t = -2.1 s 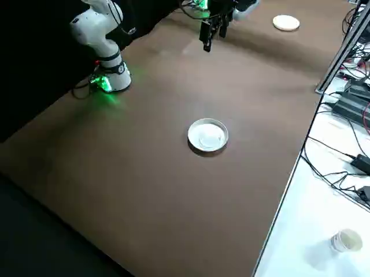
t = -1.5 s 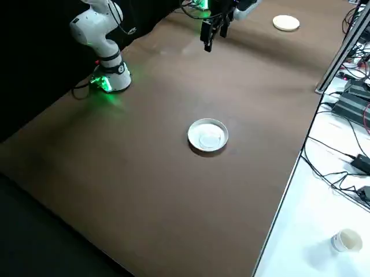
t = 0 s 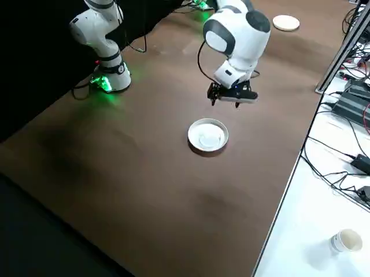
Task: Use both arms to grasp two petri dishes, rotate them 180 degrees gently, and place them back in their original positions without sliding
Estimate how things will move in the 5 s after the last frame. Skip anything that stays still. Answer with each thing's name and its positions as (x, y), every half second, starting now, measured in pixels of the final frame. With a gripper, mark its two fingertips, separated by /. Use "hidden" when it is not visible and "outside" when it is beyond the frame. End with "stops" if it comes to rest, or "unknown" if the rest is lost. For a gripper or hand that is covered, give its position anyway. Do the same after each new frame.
clear petri dish: (210, 137) (210, 137) (210, 137) (210, 137) (210, 137) (210, 137) (210, 137) (210, 137) (212, 134) (214, 126) (215, 123)
clear petri dish: (286, 23) (286, 23) (286, 23) (286, 23) (286, 23) (286, 23) (286, 23) (286, 23) (287, 22) (290, 19) (293, 16)
left gripper: (213, 105)/(236, 107) (208, 118)/(229, 124) (205, 129)/(223, 139) (206, 131)/(223, 141) (208, 134)/(224, 143) (210, 136)/(224, 144) (212, 138)/(222, 144) (215, 140)/(220, 143) (219, 137)/(221, 139) (223, 129)/(226, 130) (225, 124)/(227, 125)
right gripper: outside outside (295, 6)/(309, 8) (293, 12)/(304, 14) (292, 18)/(300, 20) (290, 22)/(296, 24) (290, 24)/(294, 26) (290, 25)/(293, 26) (292, 24)/(294, 25) (296, 20)/(298, 21) (299, 16)/(301, 16)

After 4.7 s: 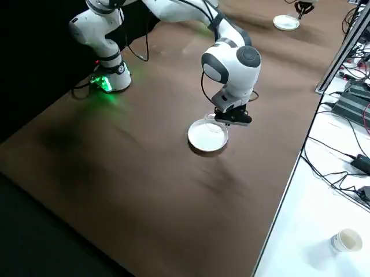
clear petri dish: (216, 122) (215, 124) (218, 123) (219, 120) (220, 118) (222, 119) (226, 122) (225, 126) (214, 135) (212, 137) (212, 137)
clear petri dish: (292, 18) (295, 14) (298, 16) (301, 18) (301, 19) (292, 21) (288, 22) stops
left gripper: (225, 125)/(228, 126) (224, 124)/(226, 124) (226, 121)/(228, 120) (225, 115)/(227, 114) (222, 112)/(223, 110) (221, 112)/(220, 110) (220, 115)/(218, 113) (216, 121)/(215, 120) (209, 129)/(206, 127) (207, 132)/(202, 129) (216, 129)/(204, 121)
right gripper: (298, 18)/(300, 19) (300, 14)/(302, 14) (298, 15)/(300, 15) (297, 17)/(298, 16) (295, 19)/(294, 17) (286, 20)/(285, 19) (282, 21)/(281, 20) (283, 21)/(280, 20) (286, 21)/(277, 19) (290, 19)/(280, 15) (294, 15)/(287, 8)

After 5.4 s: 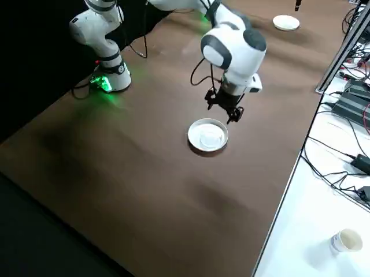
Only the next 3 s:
left gripper: (228, 123)/(208, 110) (236, 109)/(226, 89) (229, 82)/(231, 64) (216, 52)/(232, 36) (212, 47)/(229, 32) (209, 44)/(226, 29) (205, 41)/(223, 27)

